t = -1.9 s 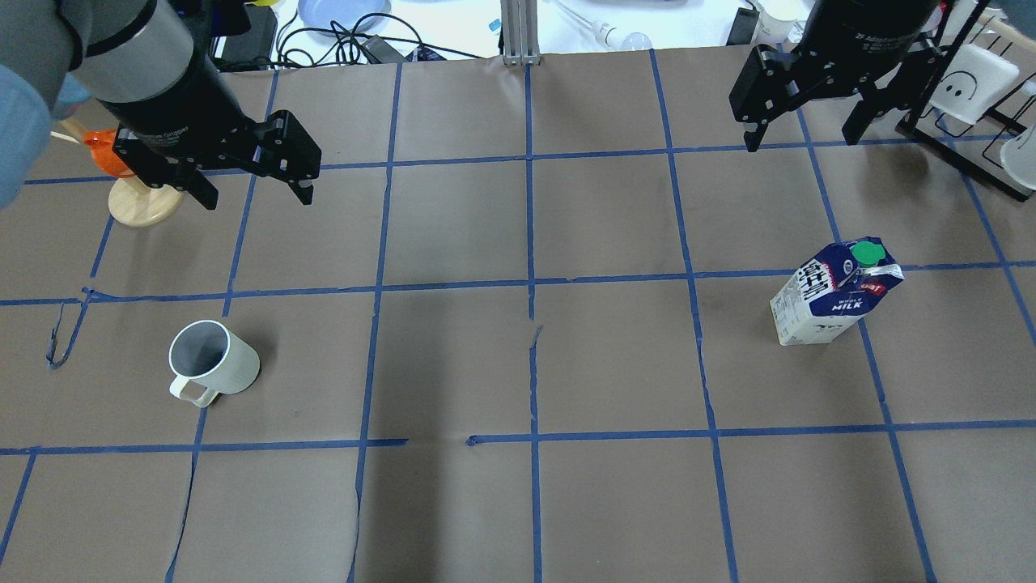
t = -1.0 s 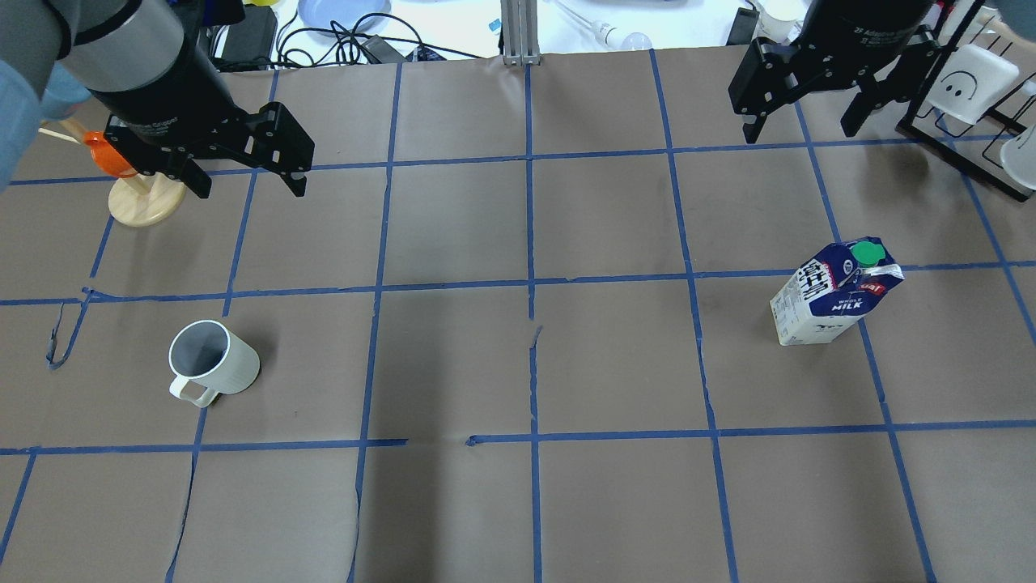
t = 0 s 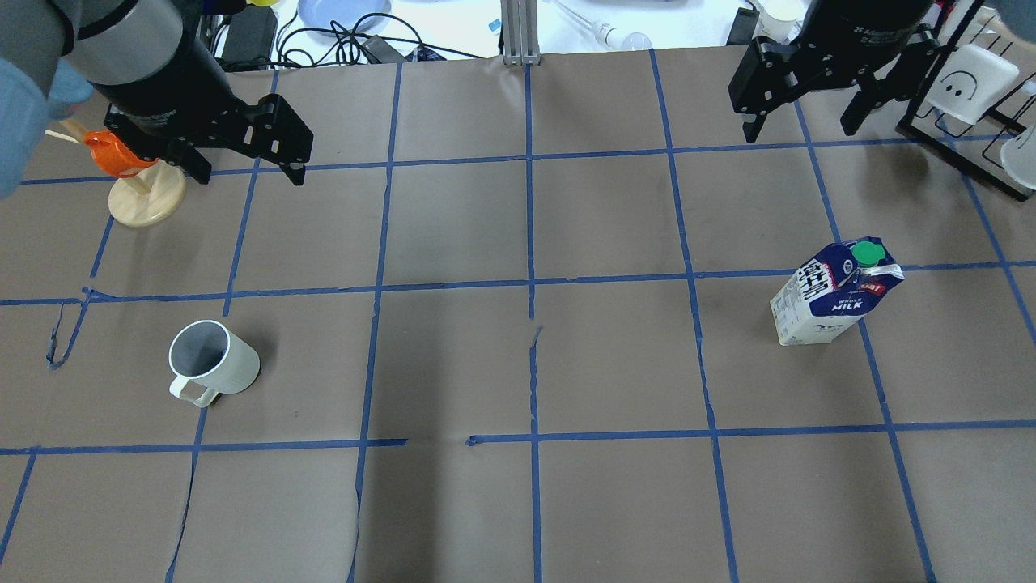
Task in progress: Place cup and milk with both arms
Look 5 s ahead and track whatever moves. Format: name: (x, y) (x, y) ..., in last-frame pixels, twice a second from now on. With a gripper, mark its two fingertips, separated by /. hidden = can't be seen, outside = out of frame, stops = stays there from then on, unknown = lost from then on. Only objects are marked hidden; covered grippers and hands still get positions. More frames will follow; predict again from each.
white mug: (214, 361) (214, 361) (214, 361) (214, 361) (214, 361) (214, 361) (214, 361) (237, 349) (303, 316) (369, 282) (429, 264)
robot's left gripper: (211, 177)/(297, 177) (212, 181)/(298, 181) (154, 192)/(233, 194) (124, 242)/(192, 244) (129, 278)/(192, 279) (135, 314)/(195, 313) (151, 360)/(207, 358) (174, 357)/(203, 357) (208, 306)/(211, 306) (314, 258)/(317, 257) (407, 267)/(411, 267)
robot's right gripper: (751, 133)/(843, 128) (752, 133)/(843, 128) (752, 133)/(843, 128) (752, 134)/(843, 128) (752, 134)/(843, 128) (752, 134)/(843, 128) (752, 134)/(843, 128) (752, 134)/(843, 128) (755, 134)/(845, 128) (831, 142)/(919, 140) (843, 218)/(918, 216)

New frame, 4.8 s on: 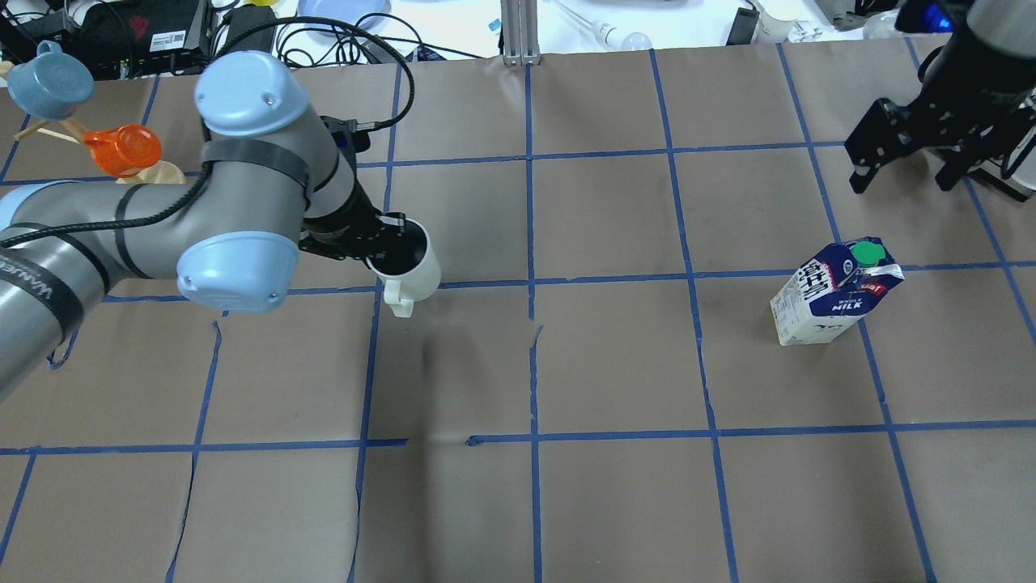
white mug: (405, 264) (459, 265) (503, 268) (520, 284) (529, 299) stops
blue and white milk carton: (834, 291) (834, 291) (834, 291) (841, 287) (828, 269) (794, 258) (704, 268) (607, 280) stops
robot's left gripper: (372, 261)/(375, 260) (441, 266)/(444, 265) (473, 264)/(476, 264) (494, 281)/(497, 281) (499, 294)/(502, 294) (482, 293)/(510, 289) (389, 237)/(456, 232) (294, 191)/(368, 190) (261, 161)/(338, 159) (233, 154)/(312, 156) (208, 144)/(289, 147)
robot's right gripper: (857, 184)/(938, 183) (826, 247)/(897, 246) (824, 271)/(878, 270) (844, 274)/(871, 273) (840, 244)/(868, 243) (753, 234)/(781, 235) (644, 250)/(670, 252) (592, 259)/(618, 262) (589, 263)/(615, 265) (583, 256)/(626, 259) (600, 174)/(676, 180)

